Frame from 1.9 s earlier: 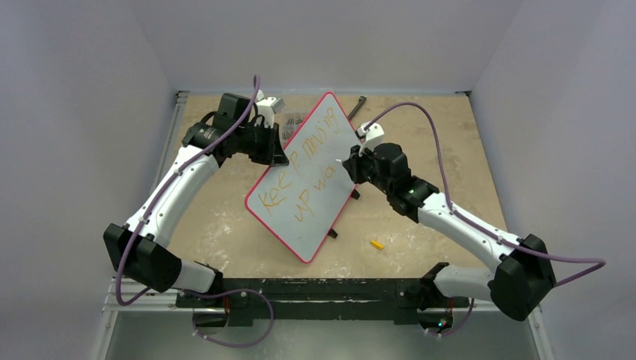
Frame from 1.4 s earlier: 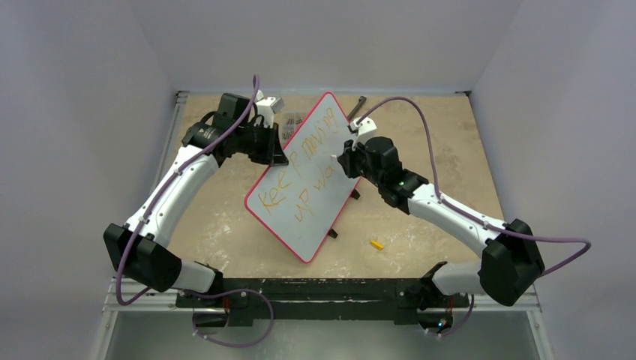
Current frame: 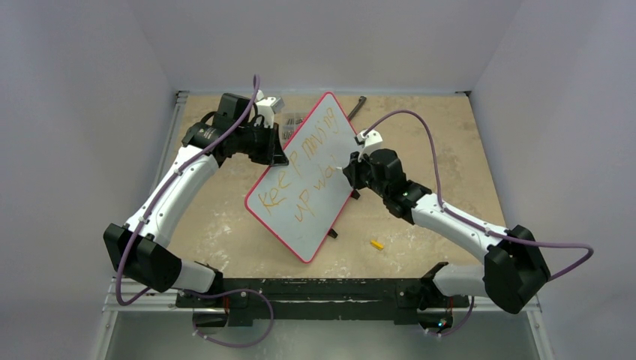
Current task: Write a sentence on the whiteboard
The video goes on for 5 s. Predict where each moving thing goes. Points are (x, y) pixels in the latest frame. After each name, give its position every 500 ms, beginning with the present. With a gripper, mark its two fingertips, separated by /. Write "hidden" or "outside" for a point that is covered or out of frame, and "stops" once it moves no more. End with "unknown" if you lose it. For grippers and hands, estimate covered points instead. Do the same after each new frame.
white marker pen: (347, 172) (345, 166) (345, 159) (353, 153) (362, 148) (361, 150) (357, 149) (355, 149) (353, 150) (352, 157) (353, 159)
robot's right gripper: (344, 170)/(345, 170) (342, 163)/(343, 163) (341, 157)/(342, 156) (343, 155)/(344, 155) (362, 145)/(363, 144) (357, 150)/(358, 150) (353, 147)/(354, 146) (351, 147)/(352, 146) (350, 147)/(351, 147) (349, 155)/(350, 155) (351, 158)/(351, 158)

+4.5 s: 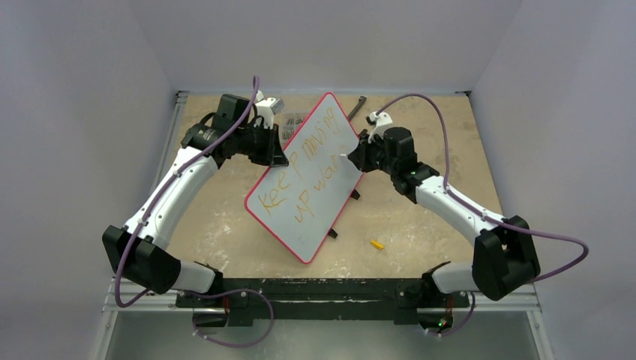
red-framed whiteboard: (308, 180) (308, 180) (308, 180) (308, 180) (308, 180) (308, 180) (308, 180) (309, 178) (312, 170) (313, 168) (311, 175)
white marker pen: (352, 157) (353, 159) (355, 152) (350, 136) (351, 138) (356, 151) (361, 151) (371, 147) (379, 144) (385, 150) (385, 155)
robot's right gripper: (350, 155)/(350, 155) (351, 158)/(352, 157) (351, 151)/(352, 151) (347, 134)/(348, 134) (347, 137)/(348, 136) (352, 150)/(353, 150) (355, 153)/(356, 153) (367, 145)/(368, 144) (377, 142)/(378, 142) (383, 148)/(384, 148) (383, 152)/(384, 152)

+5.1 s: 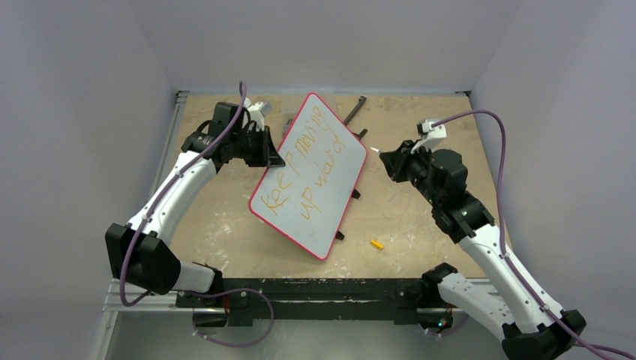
white marker pen: (385, 156) (382, 160) (383, 160) (382, 162) (381, 163) (381, 162) (381, 160) (392, 151) (411, 128) (419, 123) (421, 119)
robot's left gripper: (282, 166)/(282, 166) (277, 168)/(279, 168) (270, 172)/(275, 172) (261, 174)/(271, 176) (263, 177)/(274, 179) (269, 177)/(281, 180) (264, 164)/(285, 172) (285, 169)/(302, 187) (342, 197)/(349, 218) (374, 229)/(374, 246) (379, 236)/(380, 246)
robot's right gripper: (382, 154)/(383, 154) (380, 159)/(381, 159) (380, 160)/(381, 159) (379, 161)/(380, 160) (378, 161)/(379, 161) (378, 160)/(379, 160) (378, 160)/(379, 160) (390, 151)/(391, 151) (409, 124)/(411, 124) (418, 119)/(419, 119) (421, 117)/(422, 117)

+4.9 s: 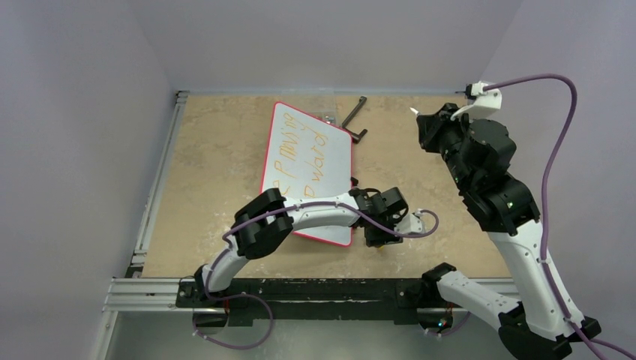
white marker pen: (421, 119) (420, 120) (419, 121) (417, 122) (425, 119) (408, 124) (356, 131) (314, 141) (289, 149) (278, 153) (273, 155)
orange marker cap: (377, 244) (377, 242) (377, 240) (377, 239) (355, 181) (318, 146) (270, 112) (245, 149) (238, 153) (243, 155) (250, 154)
robot's left gripper: (380, 236)/(380, 246) (380, 242)/(380, 243) (382, 235)/(385, 241) (383, 236)/(383, 236) (359, 178)/(359, 178) (318, 138)/(318, 138) (268, 108)/(268, 108) (240, 148)/(240, 148) (233, 154)/(233, 154) (242, 157)/(242, 157) (247, 155)/(247, 155)
robot's right gripper: (421, 116)/(422, 117) (417, 117)/(418, 117) (417, 117)/(418, 117) (417, 119)/(418, 120) (424, 118)/(425, 118) (409, 121)/(410, 121) (357, 130)/(358, 130) (317, 139)/(318, 138) (284, 151)/(285, 151) (278, 155)/(279, 154) (276, 157)/(277, 156)

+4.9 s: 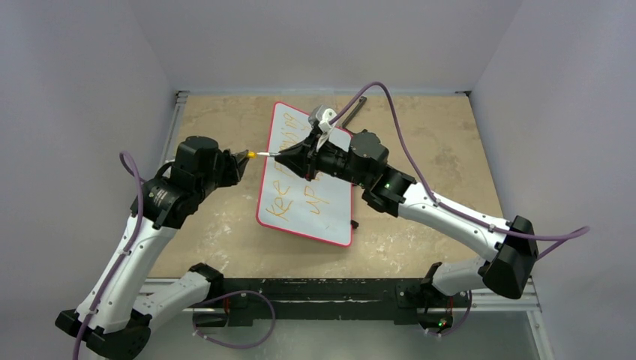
white marker pen: (273, 155) (271, 155) (269, 155) (268, 155) (268, 154) (263, 151) hidden hidden hidden (264, 132) (303, 125)
orange marker cap: (249, 154) (250, 153) (252, 153) (255, 152) (255, 151) (249, 147) hidden hidden hidden (252, 128) (292, 119)
robot's left gripper: (247, 155)/(247, 155) (247, 154)/(247, 154) (250, 154)/(250, 154) (252, 154)/(252, 154) (254, 153)/(254, 153) (249, 150)/(249, 150) (244, 144)/(244, 143) (262, 137)/(262, 137) (263, 141)/(263, 135) (249, 145)/(247, 121) (214, 143)/(220, 121)
robot's right gripper: (277, 157)/(277, 156) (274, 158)/(274, 157) (271, 157)/(271, 156) (267, 157)/(268, 156) (268, 156)/(269, 155) (261, 153)/(261, 152) (253, 146)/(254, 146) (243, 153)/(244, 153) (242, 153)/(243, 153) (257, 133)/(258, 133) (305, 123)/(306, 123)

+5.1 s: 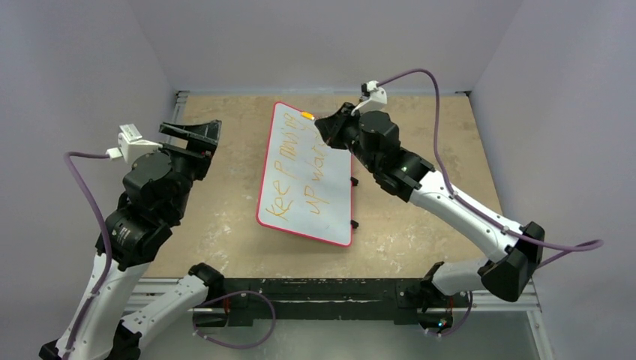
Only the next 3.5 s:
white marker pen: (318, 122) (358, 141) (388, 159) hidden hidden (393, 198) stops
orange marker cap: (307, 115) (352, 134) (385, 152) hidden hidden (391, 207) stops
robot's left gripper: (210, 144)/(219, 123) (200, 149)/(224, 135) (200, 147)/(227, 138) (201, 146)/(229, 139) (203, 146)/(230, 139) (203, 146)/(230, 139) (201, 147)/(236, 142) (204, 147)/(239, 145)
robot's right gripper: (318, 122)/(319, 122) (356, 140)/(357, 141) (392, 161)/(393, 162) (392, 179)/(393, 179) (389, 181)/(391, 182) (382, 181)/(405, 190) (382, 160)/(407, 166) (379, 179)/(397, 176)

